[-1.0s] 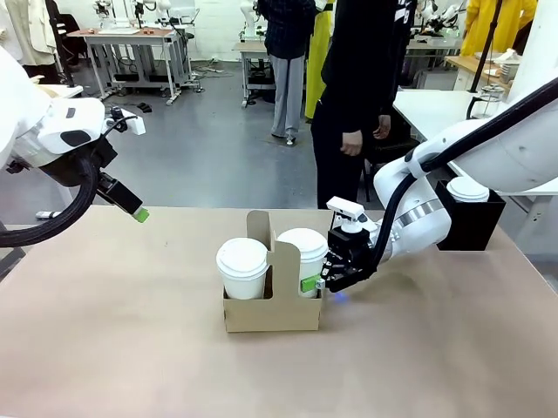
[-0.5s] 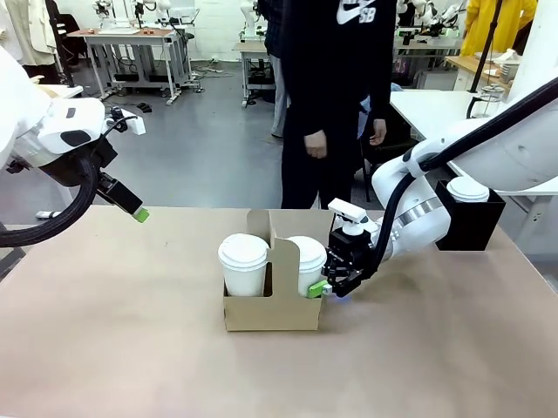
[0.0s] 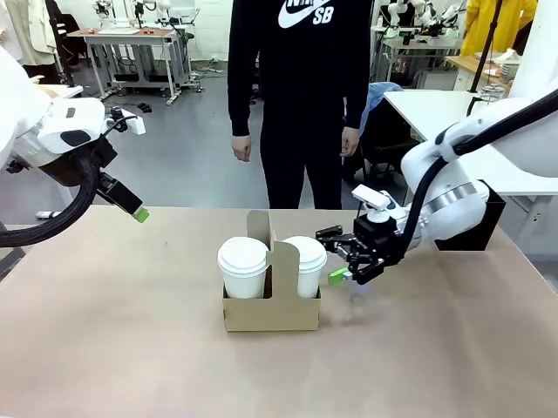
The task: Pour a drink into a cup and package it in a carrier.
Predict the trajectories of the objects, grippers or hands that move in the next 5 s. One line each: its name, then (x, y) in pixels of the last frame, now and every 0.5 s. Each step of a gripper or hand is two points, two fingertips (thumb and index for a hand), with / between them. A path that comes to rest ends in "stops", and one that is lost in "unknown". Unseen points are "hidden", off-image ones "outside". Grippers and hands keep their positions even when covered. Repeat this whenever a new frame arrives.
brown cardboard cup carrier: (271, 279) (271, 279) (271, 279) (271, 279) (271, 279) (271, 279) (282, 257) (295, 230) (339, 194) (429, 144) (486, 114)
white lidded paper cup: (243, 274) (243, 274) (243, 274) (243, 274) (243, 274) (243, 274) (257, 250) (274, 220) (322, 182) (415, 131) (476, 103)
white lidded paper cup: (301, 273) (301, 273) (301, 273) (301, 273) (301, 273) (301, 273) (312, 250) (326, 222) (367, 186) (448, 137) (500, 108)
hand on the left: (248, 157)/(246, 161) (241, 173)/(238, 177) (234, 190)/(230, 193) (228, 206)/(222, 209) (234, 209)/(228, 214) (259, 193)/(255, 201) (282, 179)/(277, 188) (304, 167)/(297, 175) (353, 141)/(347, 149) (445, 95)/(441, 102) (504, 70)/(503, 75)
hand on the right: (342, 152)/(345, 156) (341, 167)/(344, 172) (339, 182)/(342, 187) (338, 198)/(341, 203) (337, 206)/(343, 209) (342, 208)/(348, 211) (343, 195)/(348, 198) (343, 179)/(348, 183) (343, 169)/(348, 173) outside outside
robot's right gripper: (303, 255)/(328, 278) (346, 237)/(364, 261) (414, 234)/(419, 247) (454, 247)/(449, 257) stops

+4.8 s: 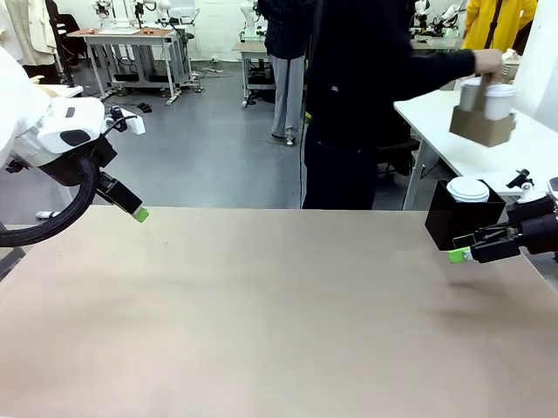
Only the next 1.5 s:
brown cardboard cup carrier: (483, 114) (492, 114) (500, 114) (507, 114)
white lidded paper cup: (472, 101) (481, 105) (491, 109) (499, 112)
white lidded paper cup: (497, 108) (504, 109) (512, 110) (518, 111)
hand on the left: (500, 68)/(497, 74) (510, 72)/(513, 75) (520, 77)/(528, 77) (527, 80)/(541, 77)

